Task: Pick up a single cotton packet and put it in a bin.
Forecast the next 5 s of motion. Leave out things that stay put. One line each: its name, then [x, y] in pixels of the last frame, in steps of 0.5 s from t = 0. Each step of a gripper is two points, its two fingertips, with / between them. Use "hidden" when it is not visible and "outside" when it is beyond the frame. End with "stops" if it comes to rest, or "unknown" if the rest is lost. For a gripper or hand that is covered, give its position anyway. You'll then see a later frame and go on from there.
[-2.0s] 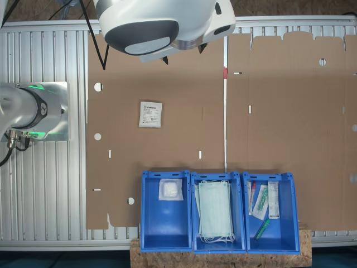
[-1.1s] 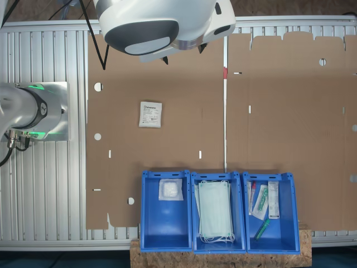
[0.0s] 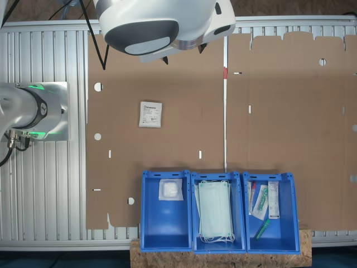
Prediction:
gripper: [198, 52]/[167, 62] [198, 52]/[167, 62] [194, 56]/[163, 65] [165, 78]/[135, 84] [148, 89]/[121, 95] [151, 91]/[125, 96] [153, 94]/[129, 99] [166, 105]/[142, 109] [170, 113]/[146, 117] [164, 112]/[141, 117] [160, 113]/[137, 117]

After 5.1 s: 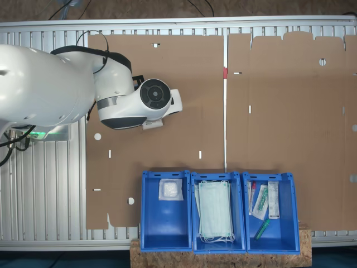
gripper: [160, 112]/[137, 117] [160, 112]/[138, 117] [162, 112]/[139, 117] [162, 113]/[139, 117] [162, 117]/[140, 121] [162, 117]/[140, 121] [162, 117]/[140, 122] [162, 118]/[140, 122] [162, 118]/[139, 122] [162, 118]/[139, 122] [159, 119]/[143, 122]

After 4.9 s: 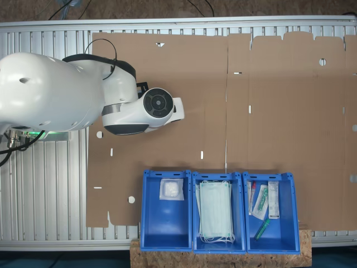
white printed cotton packet: [152, 118] [154, 119] [156, 119] [158, 119] [165, 125] [169, 156] [168, 194] [162, 210] stops
gripper: [159, 119]/[143, 122] [152, 120]/[149, 121] [152, 120]/[149, 121] [162, 120]/[159, 120] [175, 124]/[172, 125] [178, 154]/[174, 154] [177, 196]/[173, 196] [170, 216]/[166, 216] stops

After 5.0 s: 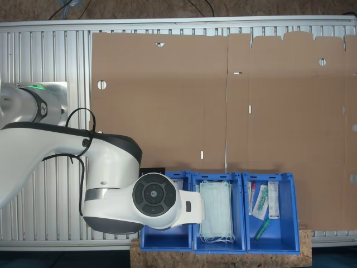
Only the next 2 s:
white printed cotton packet: [161, 212] [169, 216] [171, 218] stops
gripper: [168, 217]/[164, 217] [168, 217]/[165, 217] [180, 217]/[153, 218] stops

